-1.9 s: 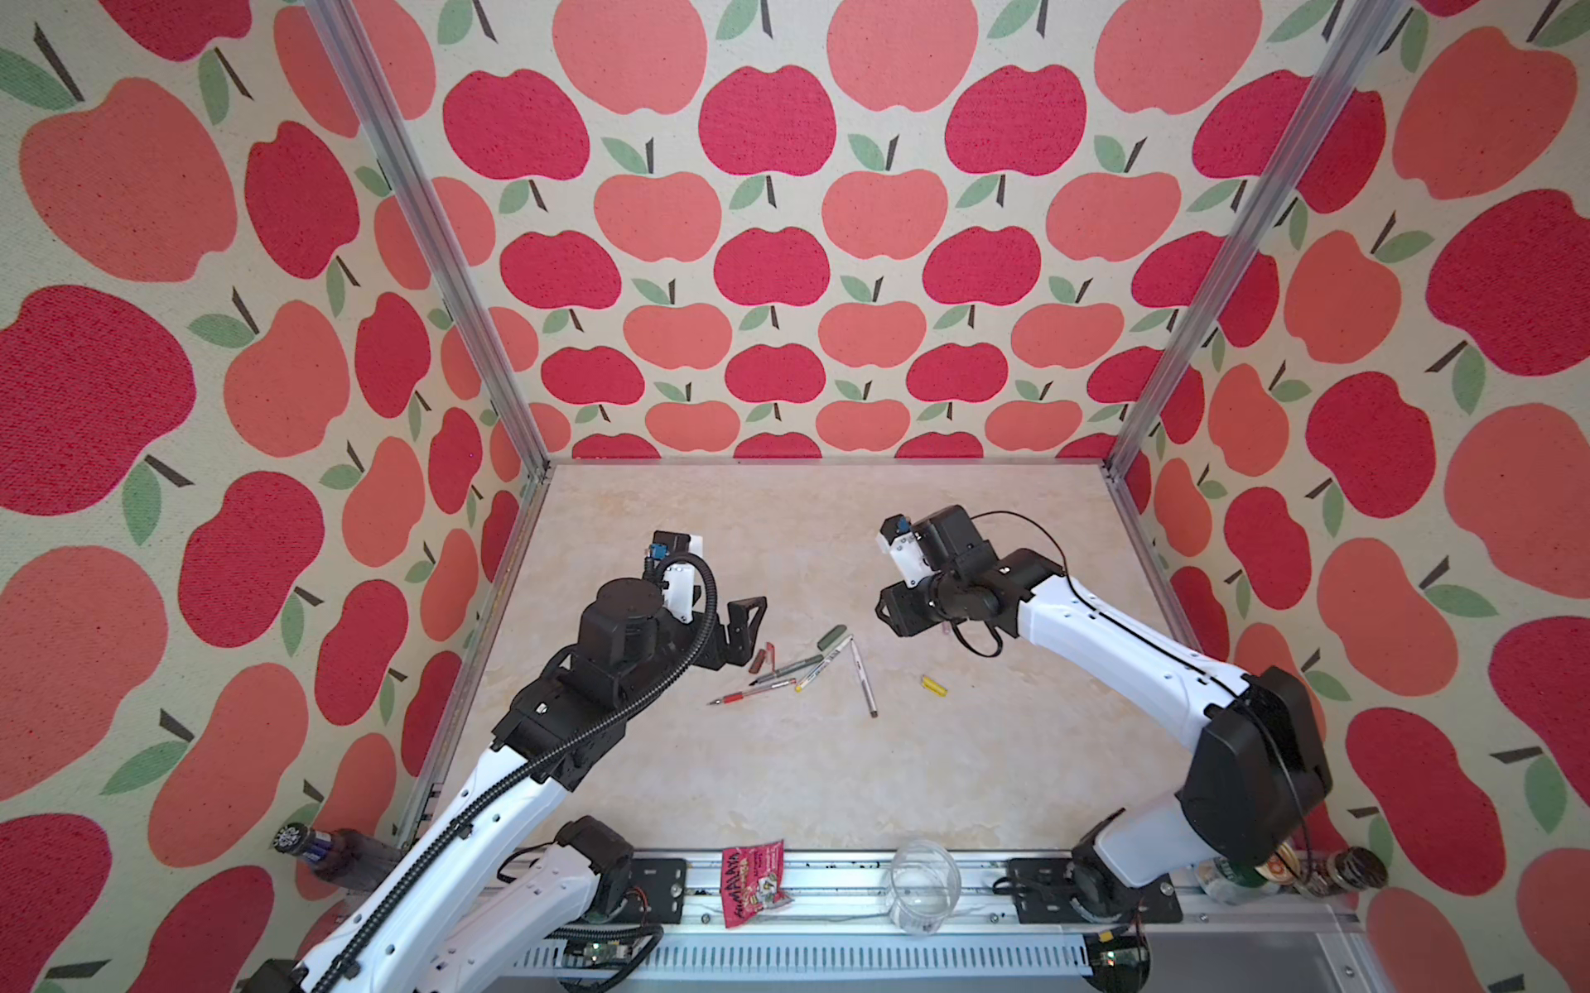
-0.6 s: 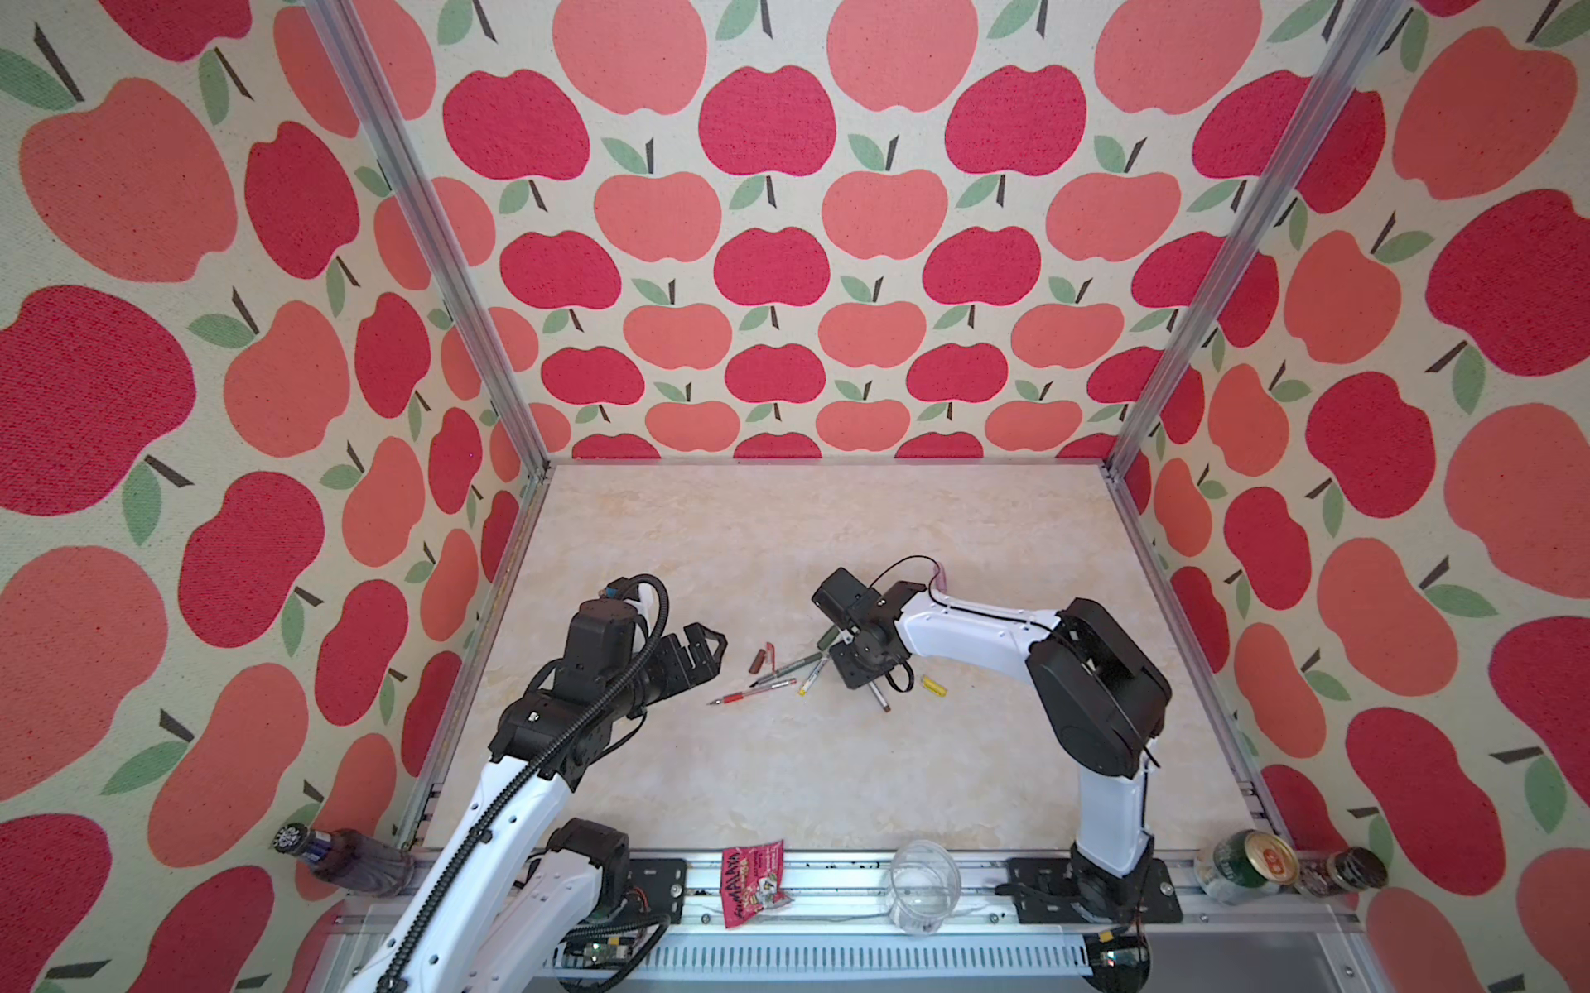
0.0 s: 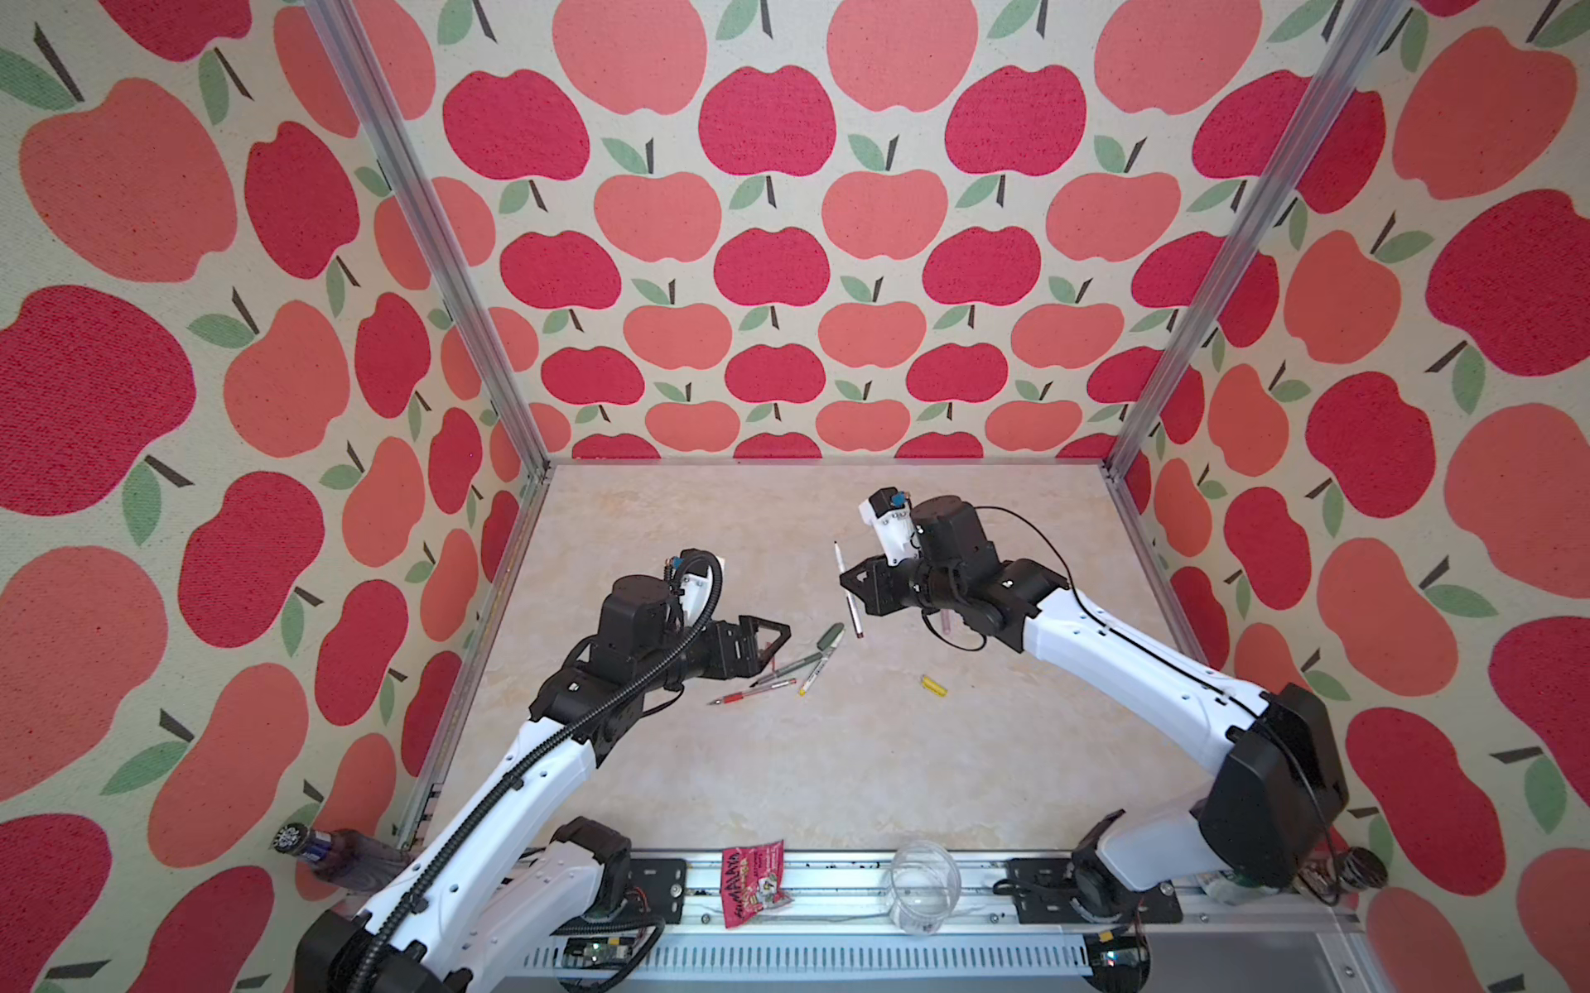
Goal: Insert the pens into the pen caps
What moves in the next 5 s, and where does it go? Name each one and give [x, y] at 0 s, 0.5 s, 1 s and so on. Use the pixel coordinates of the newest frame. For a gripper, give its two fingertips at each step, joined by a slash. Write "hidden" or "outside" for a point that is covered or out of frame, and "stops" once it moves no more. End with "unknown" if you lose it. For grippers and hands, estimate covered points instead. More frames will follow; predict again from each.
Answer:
white pen: [847, 588] [817, 571] [810, 577] [802, 583] [736, 585] [673, 601] [656, 652] stops
robot's left gripper: [745, 632]/[789, 633] [781, 618]/[815, 634] [803, 606]/[821, 617] [810, 604]/[818, 609] [790, 599]/[793, 600] [676, 626]/[682, 625] [662, 675]/[668, 673] stops
robot's right gripper: [842, 578]/[846, 577] [815, 558]/[817, 558] [808, 558]/[809, 558] [801, 570]/[802, 569] [798, 575]/[804, 572] [775, 593]/[793, 590] [741, 667]/[763, 659] [736, 676]/[763, 666] [725, 678]/[752, 670] [714, 644]/[739, 640] [718, 640]/[734, 615]

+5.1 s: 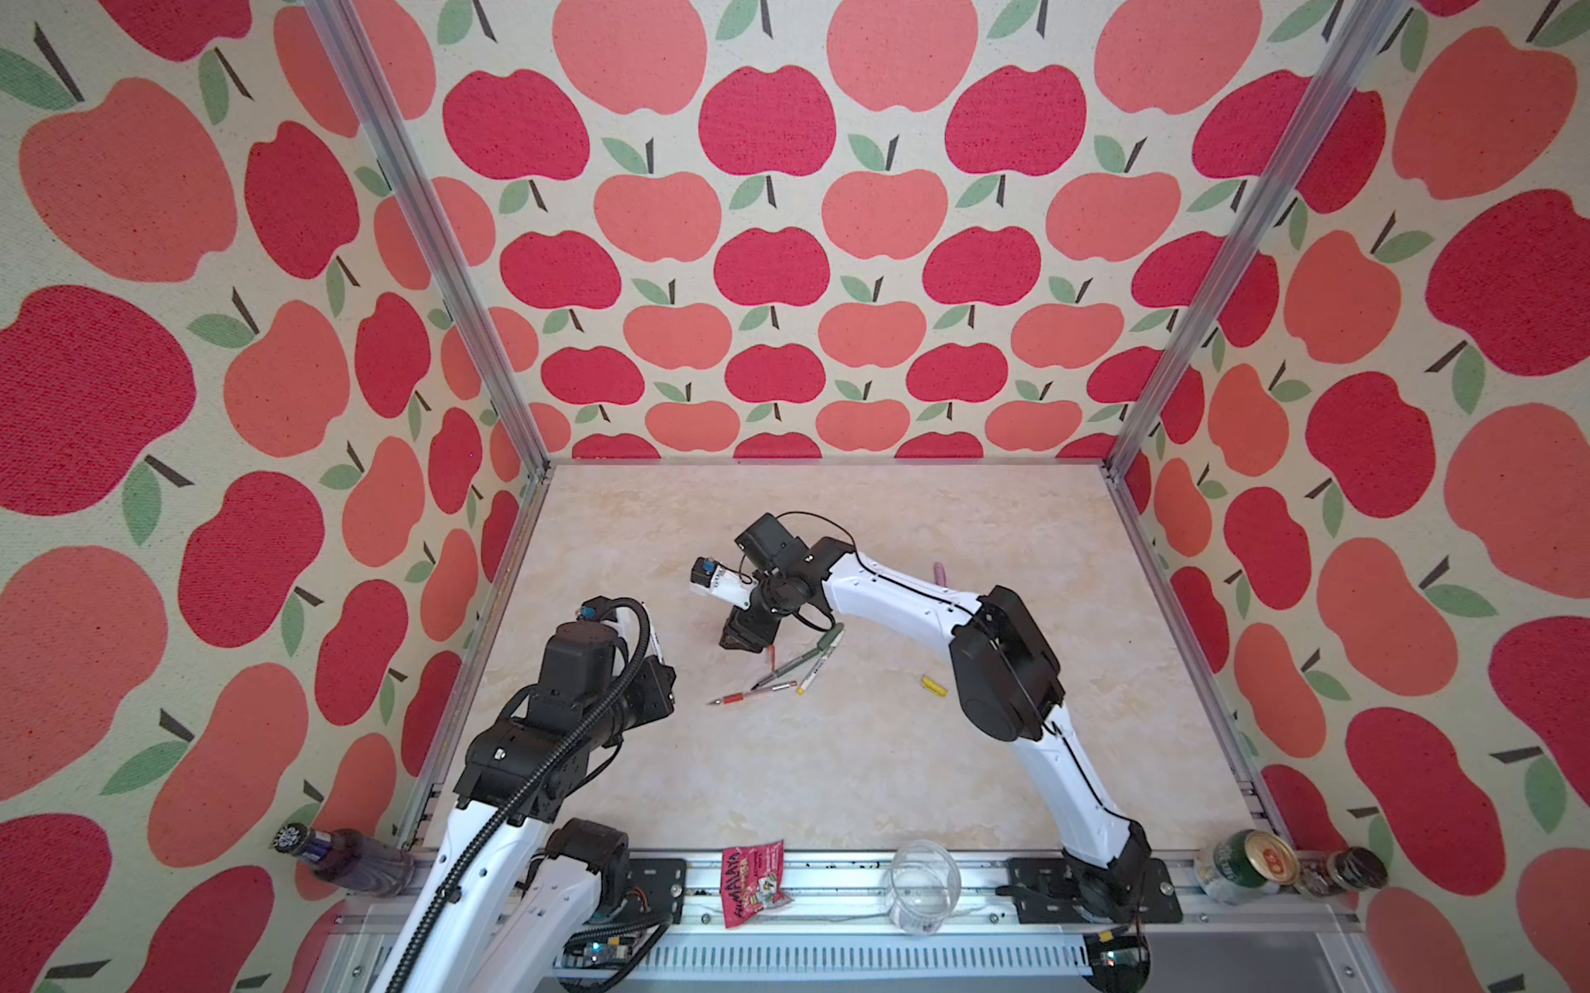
white pen: [656, 650] [658, 649] [658, 648] [658, 648] [658, 648] [660, 646] [665, 642] [704, 632] [774, 618] [811, 604] [820, 596]
robot's left gripper: [666, 676]/[672, 674] [667, 677]/[673, 675] [669, 673]/[674, 670] [669, 671]/[675, 669] [669, 671]/[675, 669] [672, 670]/[677, 668] [675, 666]/[681, 663] [709, 653]/[715, 651] [783, 644]/[788, 643] [821, 623]/[825, 623] [825, 621]/[828, 621]
robot's right gripper: [723, 645]/[735, 616] [732, 653]/[735, 623] [728, 646]/[729, 634] [734, 635]/[738, 625] [745, 628]/[756, 610] [755, 636]/[766, 618] [761, 630]/[766, 623] [783, 596]/[788, 594] [806, 541]/[810, 542] [817, 518]/[819, 519] [809, 527]/[812, 528]

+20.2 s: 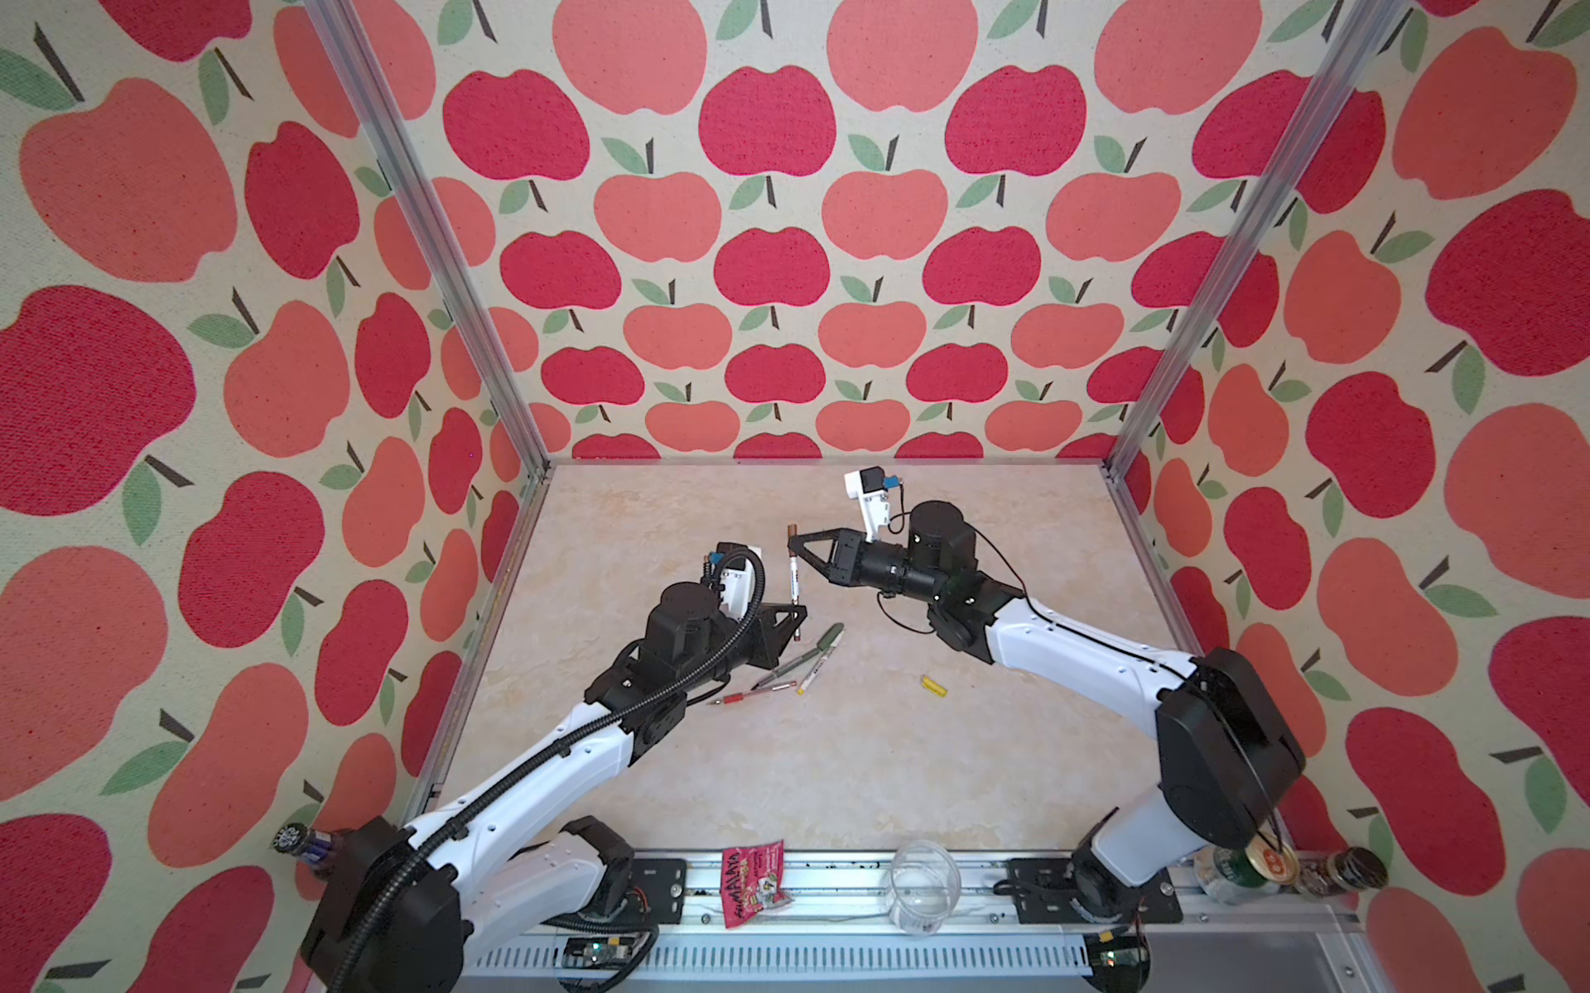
brown pen cap: [792, 539] [790, 531] [788, 538] [805, 545] [807, 549] [807, 549] [807, 544] [816, 540] [817, 544] [823, 537] [827, 531]
robot's left gripper: [798, 609]/[802, 609] [797, 599]/[801, 600] [790, 602]/[795, 604] [797, 604]/[802, 606] [796, 607]/[802, 610] [797, 601]/[802, 604] [796, 594]/[801, 596] [801, 598]/[806, 601] [801, 600]/[807, 603] [806, 601]/[811, 603] [857, 578]/[863, 577]
robot's right gripper: [790, 543]/[792, 543] [787, 554]/[794, 554] [812, 552]/[829, 547] [802, 536]/[825, 533] [803, 538]/[816, 537] [802, 538]/[808, 537] [803, 537]/[809, 536] [809, 545]/[814, 545] [812, 543]/[817, 544] [828, 534]/[843, 535] [928, 519]/[950, 523]

